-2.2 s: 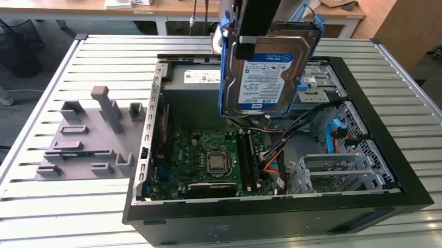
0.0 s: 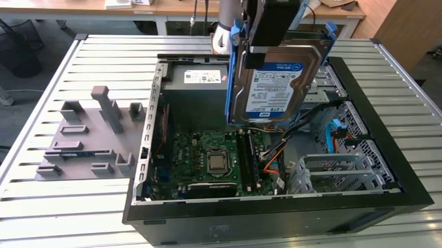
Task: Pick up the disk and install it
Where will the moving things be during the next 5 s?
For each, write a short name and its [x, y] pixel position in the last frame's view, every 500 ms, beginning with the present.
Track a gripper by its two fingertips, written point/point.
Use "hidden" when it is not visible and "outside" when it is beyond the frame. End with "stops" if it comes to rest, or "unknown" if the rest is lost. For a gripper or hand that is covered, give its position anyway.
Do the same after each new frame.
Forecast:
hard disk in blue caddy: [275, 77] [277, 83] [280, 89] [285, 93] [293, 96] [299, 99] [300, 102] [301, 105] [302, 108] [303, 111] [309, 112]
gripper: [250, 53]/[252, 66] [251, 58]/[254, 72] [252, 66]/[256, 80] [259, 70]/[262, 84] [268, 72]/[272, 87] [273, 76]/[278, 90] [275, 80]/[279, 95] [275, 80]/[280, 96] [275, 82]/[280, 98] [277, 88]/[281, 104] [281, 90]/[286, 106]

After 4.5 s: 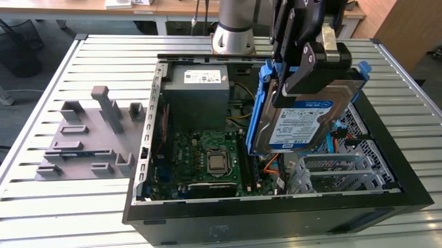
hard disk in blue caddy: [303, 111] [309, 112] [315, 113] [321, 114] [326, 116] [330, 118] [331, 118] [335, 119] [341, 119] [346, 120] [351, 121]
gripper: [277, 88]/[281, 104] [281, 90]/[286, 106] [289, 91]/[295, 107] [296, 93]/[302, 109] [302, 96]/[308, 113] [308, 98]/[314, 114] [308, 98]/[314, 114] [310, 98]/[317, 114] [316, 98]/[324, 115] [322, 100]/[330, 116] [327, 101]/[335, 117]

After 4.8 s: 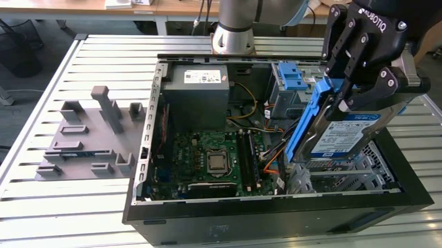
hard disk in blue caddy: [349, 121] [352, 121] [355, 122] [358, 122] [361, 123] [364, 124] [367, 125] [368, 126] [369, 127] stops
gripper: [325, 100]/[333, 116] [329, 101]/[337, 117] [333, 102]/[341, 118] [336, 102]/[344, 118] [337, 102]/[345, 118] [340, 103]/[349, 119] [344, 104]/[353, 120] [348, 105]/[357, 121] [350, 106]/[359, 122] stops

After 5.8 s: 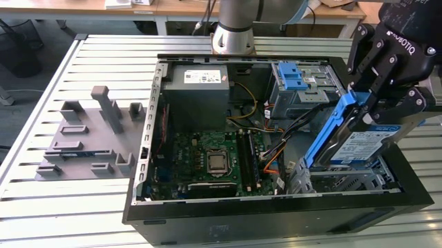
hard disk in blue caddy: [369, 131] [368, 132] [367, 133] [366, 135] [365, 136] [364, 137] [363, 138] [362, 139] [361, 141] stops
gripper: [349, 111]/[357, 127] [348, 113]/[356, 128] [346, 114]/[354, 130] [345, 116]/[353, 132] [345, 117]/[352, 133] [344, 118]/[352, 134] [343, 119]/[350, 135] [342, 121]/[349, 136] [341, 122]/[348, 138] stops

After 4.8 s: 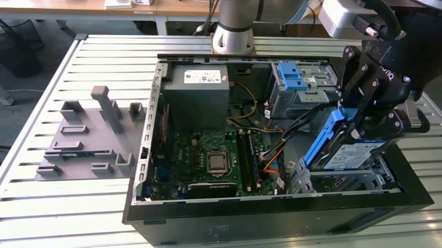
hard disk in blue caddy: [359, 143] [359, 143] [358, 143] [358, 144] [357, 145] [356, 145] [355, 146] [354, 147] [353, 148] stops
gripper: [340, 124]/[347, 139] [339, 125]/[346, 140] [338, 126]/[345, 141] [338, 126]/[345, 142] [337, 127]/[344, 142] [337, 128]/[344, 143] [336, 129]/[343, 144] [336, 130]/[342, 145] [335, 131]/[342, 146] stops

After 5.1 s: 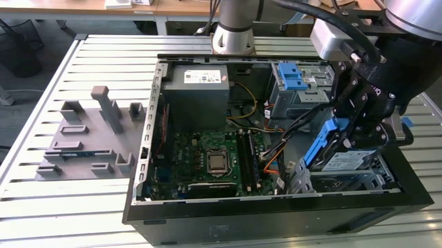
hard disk in blue caddy: [352, 151] [351, 152] [350, 153] [349, 153] [348, 154] [347, 155] [347, 156] [346, 157] stops
gripper: [333, 133]/[340, 148] [332, 134]/[339, 149] [332, 135]/[338, 150] [331, 136]/[337, 151] [330, 137]/[337, 152] [330, 138]/[336, 153] [329, 139]/[335, 154] [329, 140]/[335, 154] stops

